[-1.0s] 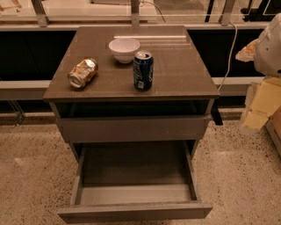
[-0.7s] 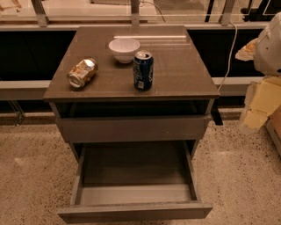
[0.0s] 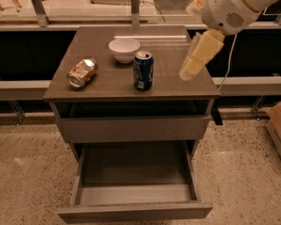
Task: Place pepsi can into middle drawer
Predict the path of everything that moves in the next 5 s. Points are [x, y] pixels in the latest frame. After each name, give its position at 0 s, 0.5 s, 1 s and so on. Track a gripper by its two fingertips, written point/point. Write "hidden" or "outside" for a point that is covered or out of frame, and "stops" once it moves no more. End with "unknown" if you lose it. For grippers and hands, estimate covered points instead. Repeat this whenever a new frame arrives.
blue pepsi can: [143, 71] [143, 71] [143, 71] [143, 71] [143, 71] [145, 69] [150, 65] [155, 61] [170, 58] [178, 98] [176, 128]
robot gripper with yellow fingers: [185, 76]/[187, 9] [144, 56]/[161, 6] [122, 56]/[148, 18] [120, 62]/[146, 27] [123, 67]/[147, 35] [127, 69]/[147, 41] [135, 64]/[149, 41] [143, 59]/[150, 41] [159, 58]/[162, 38] [167, 101]/[167, 80] [165, 131]/[165, 112]

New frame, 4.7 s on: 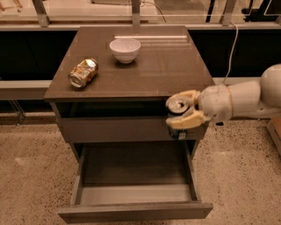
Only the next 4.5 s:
blue pepsi can: [178, 119] [175, 133] [168, 143] [160, 152] [150, 166] [143, 172] [141, 167] [138, 166] [136, 166] [134, 167]
robot gripper with yellow fingers: [167, 122]/[167, 103] [164, 135]/[164, 117] [158, 145]/[159, 127] [151, 154]/[151, 137] [142, 168]/[143, 152] [136, 175]/[136, 159] [133, 171]/[135, 156] [131, 169]/[133, 155] [129, 172]/[131, 156] [136, 179]/[139, 150]

